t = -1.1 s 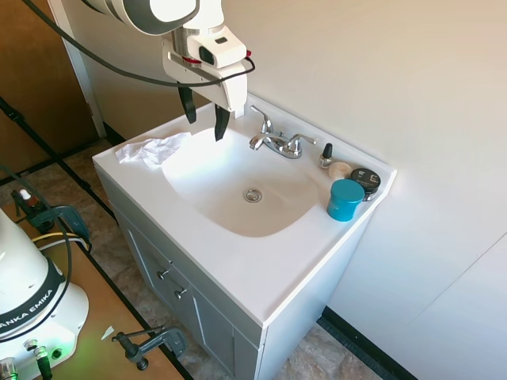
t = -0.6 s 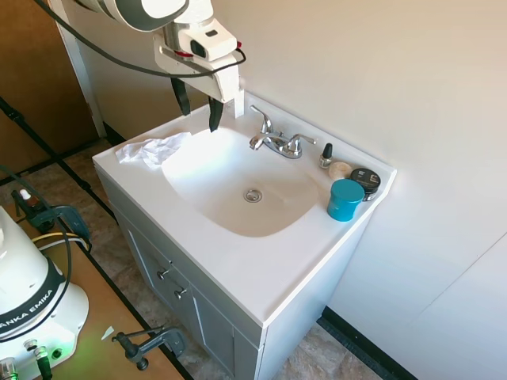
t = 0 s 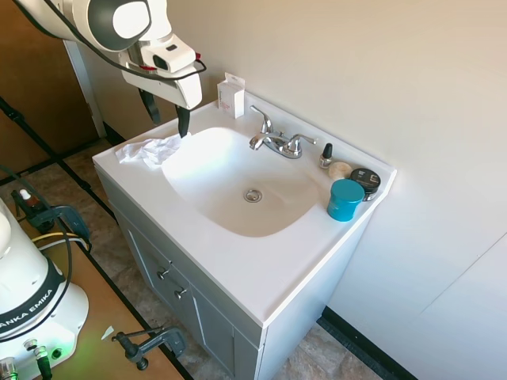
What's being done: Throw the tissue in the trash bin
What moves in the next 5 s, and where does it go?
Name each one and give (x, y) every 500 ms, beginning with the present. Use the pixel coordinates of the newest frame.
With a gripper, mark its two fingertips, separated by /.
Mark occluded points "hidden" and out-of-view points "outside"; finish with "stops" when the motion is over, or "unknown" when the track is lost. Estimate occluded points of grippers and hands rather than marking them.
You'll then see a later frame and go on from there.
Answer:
crumpled white tissue: (153, 150) (153, 150) (153, 150) (154, 150) (155, 147) (155, 142) (138, 123) (126, 112) (132, 121) (139, 136) (139, 140)
robot gripper: (158, 123)/(182, 137) (136, 136)/(160, 148) (133, 142)/(153, 153) (138, 146)/(154, 155) (141, 143)/(152, 150) (141, 136)/(148, 140) (123, 117)/(128, 120) (111, 106)/(115, 108) (120, 115)/(124, 117) (129, 129)/(133, 131) (130, 130)/(136, 132)

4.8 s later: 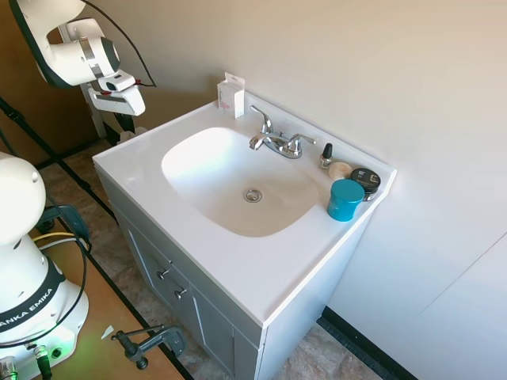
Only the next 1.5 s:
robot gripper: (129, 133)/(133, 135) (131, 125)/(140, 128) (133, 117)/(147, 122) (135, 112)/(152, 117)

